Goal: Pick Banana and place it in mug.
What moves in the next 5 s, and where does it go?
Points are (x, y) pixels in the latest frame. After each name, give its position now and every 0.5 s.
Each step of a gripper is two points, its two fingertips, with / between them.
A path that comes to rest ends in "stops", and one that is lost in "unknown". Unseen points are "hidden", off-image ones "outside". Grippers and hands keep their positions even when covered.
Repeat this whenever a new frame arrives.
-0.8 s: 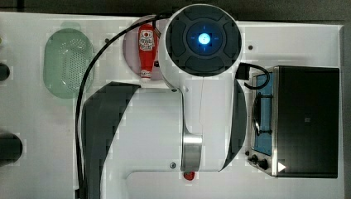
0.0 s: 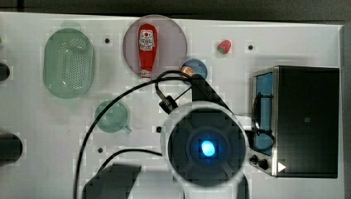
peeled yellow banana: hidden (182, 116) (182, 116) (182, 116) (182, 116) (185, 119) (170, 123) (143, 129) (117, 135) (102, 129) (110, 123)
gripper: (196, 140)/(173, 111) (193, 138)/(175, 121) (193, 126)/(173, 114) (191, 121)/(173, 112) (184, 122)/(176, 117) (185, 125)/(177, 121) (194, 105)/(182, 98) (160, 115)/(147, 111) (109, 136)/(97, 135) (97, 122)/(85, 118) (109, 135)/(95, 129)

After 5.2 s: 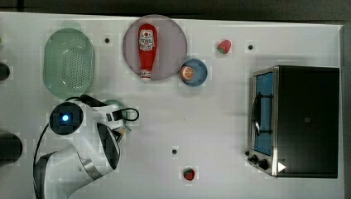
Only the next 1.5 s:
gripper: (112, 135)/(93, 126) (120, 129)/(98, 116) (151, 114)/(127, 91) (222, 131)/(203, 95)

